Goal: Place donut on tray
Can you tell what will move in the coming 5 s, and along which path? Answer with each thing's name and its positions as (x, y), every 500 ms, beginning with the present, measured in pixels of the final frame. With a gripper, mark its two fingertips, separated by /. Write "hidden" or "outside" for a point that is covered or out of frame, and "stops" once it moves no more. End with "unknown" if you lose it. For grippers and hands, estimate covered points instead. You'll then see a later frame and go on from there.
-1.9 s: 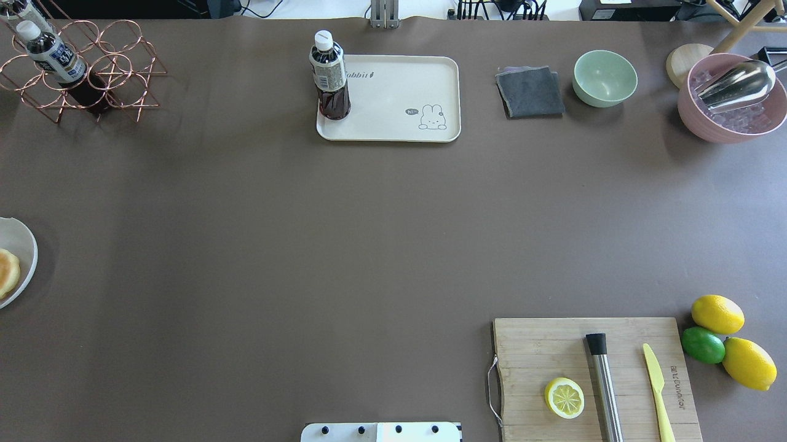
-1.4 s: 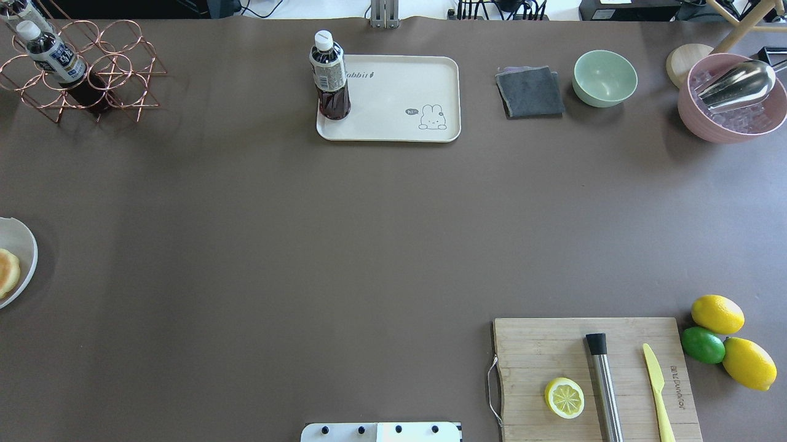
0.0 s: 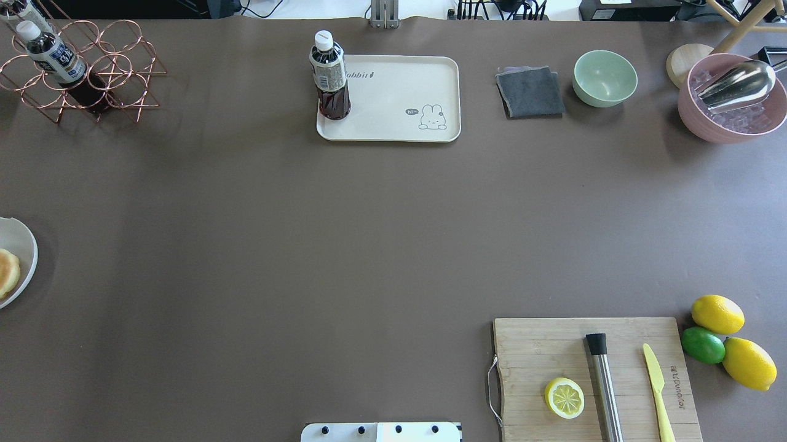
white plate: (0, 264) (0, 264) (0, 264) (0, 264) (0, 264) (0, 264) (0, 264) (0, 264) (1, 259) (2, 248) (32, 238)
golden ring donut: (0, 275) (0, 275) (0, 275) (0, 275) (0, 275) (0, 275) (0, 275) (0, 275) (1, 272) (5, 265) (37, 256)

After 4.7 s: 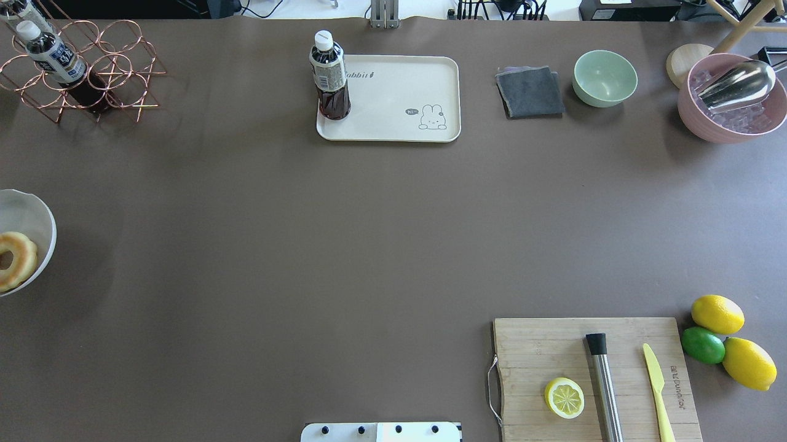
white plate: (2, 243) (57, 233) (112, 223) (167, 214) (261, 221) (354, 229) (443, 236) (455, 245) stops
golden ring donut: (6, 262) (63, 250) (120, 239) (178, 229) (272, 234) (365, 240) (454, 246) (466, 255) stops
robot's left gripper: outside (16, 216)/(17, 216) (94, 220)/(95, 220) (158, 203)/(159, 203) (282, 218)/(283, 218) (358, 248)/(359, 248) (392, 258)/(393, 257) (399, 265)/(400, 264) stops
robot's right gripper: outside outside outside (745, 184)/outside (677, 179)/(718, 197) (596, 174)/(635, 198) (544, 189)/(581, 214) (516, 218)/(546, 236) (508, 240)/(529, 251) (504, 247)/(522, 257) (502, 250)/(520, 259)

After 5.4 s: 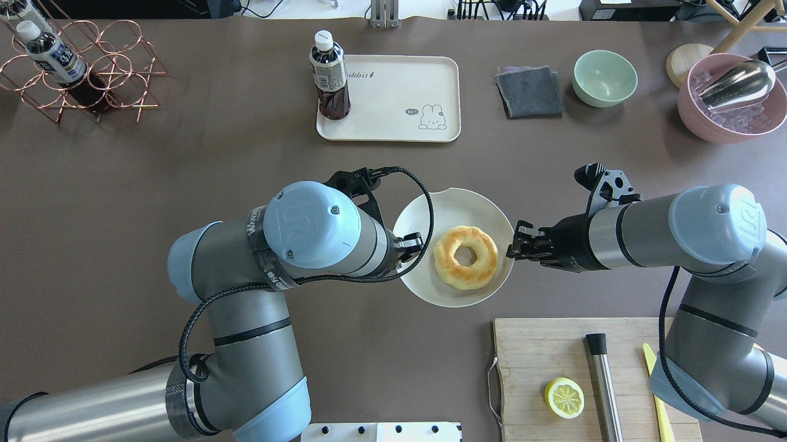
white plate: (453, 247) (459, 230) (466, 213) (464, 171) (431, 102) (407, 77) (404, 83) (406, 93) stops
golden ring donut: (465, 257) (473, 232) (481, 207) (482, 166) (451, 103) (427, 79) (422, 85) (419, 95) stops
robot's left gripper: (397, 265)/(399, 265) (387, 266)/(402, 263) (323, 242)/(372, 240) (236, 189)/(284, 196) (172, 175)/(217, 187) (121, 173)/(163, 187) (113, 174)/(155, 188) (89, 170)/(130, 186) outside/(26, 163) outside outside
robot's right gripper: (506, 252)/(514, 256) (512, 248)/(514, 249) (519, 239)/(521, 240) (512, 196)/(513, 197) (476, 141)/(477, 142) (443, 110)/(444, 111) (428, 108)/(439, 124) (443, 99)/(473, 131) (546, 115)/(591, 135) (728, 121)/(786, 125) outside

